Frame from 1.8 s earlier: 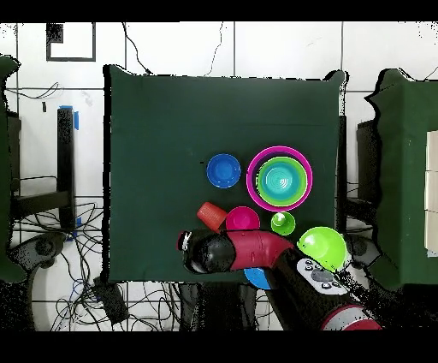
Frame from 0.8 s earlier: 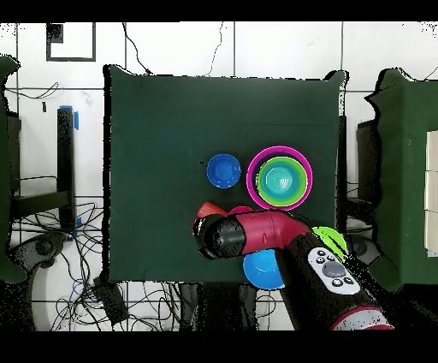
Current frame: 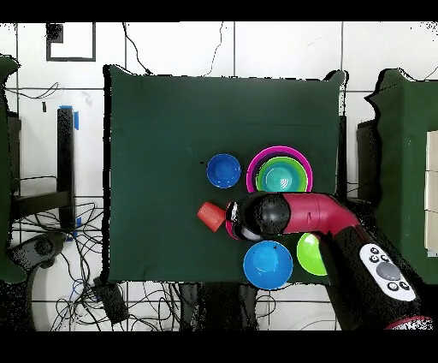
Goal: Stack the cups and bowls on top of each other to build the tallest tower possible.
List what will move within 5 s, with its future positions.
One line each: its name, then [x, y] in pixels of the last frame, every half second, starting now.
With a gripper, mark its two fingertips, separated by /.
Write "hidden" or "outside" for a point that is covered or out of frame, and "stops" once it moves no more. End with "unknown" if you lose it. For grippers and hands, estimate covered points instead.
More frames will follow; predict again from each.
gripper: [233, 216]/[246, 219] [252, 205]/[265, 208] [263, 199]/[276, 201] [266, 198]/[280, 200] [266, 198]/[279, 200] [264, 201]/[278, 202] [261, 205]/[274, 206] [258, 210]/[271, 210] [260, 215]/[273, 215] [268, 223]/[281, 223] [271, 229]/[285, 229]

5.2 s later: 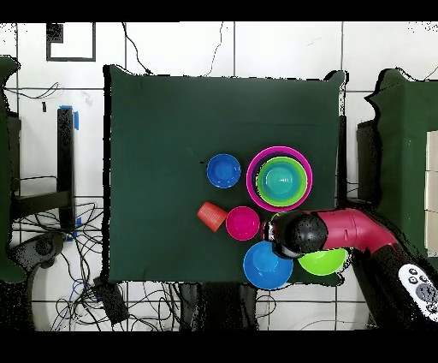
gripper: [270, 231]/[283, 232] [267, 240]/[280, 240] [264, 249]/[276, 249] [261, 257]/[273, 257] [259, 258]/[271, 258] [261, 256]/[273, 256] [265, 251]/[277, 251] [266, 250]/[278, 250] [268, 250]/[280, 250] [281, 253]/[293, 253] [291, 250]/[305, 251]

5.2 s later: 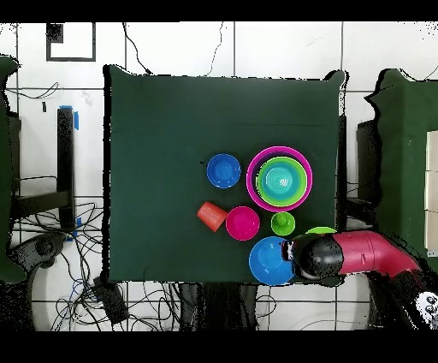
large light blue bowl: [273, 261] [273, 261] [272, 260] [269, 258] [265, 256] stops
gripper: [291, 250]/[304, 250] [277, 250]/[290, 250] [258, 247]/[270, 247] [250, 249]/[262, 249] [249, 248]/[260, 247] [258, 239]/[270, 239] [264, 234]/[277, 235] [260, 234]/[273, 235] [256, 235]/[269, 235] [255, 229]/[268, 230] [258, 224]/[270, 225]

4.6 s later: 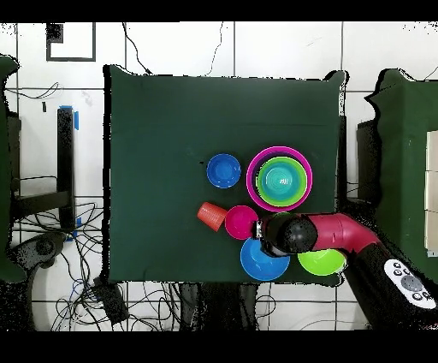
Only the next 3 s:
gripper: [256, 227]/[268, 228] [259, 222]/[271, 223] [264, 219]/[277, 221] [274, 216]/[287, 218] [278, 214]/[292, 217] [273, 217]/[286, 219] [262, 221]/[274, 223]

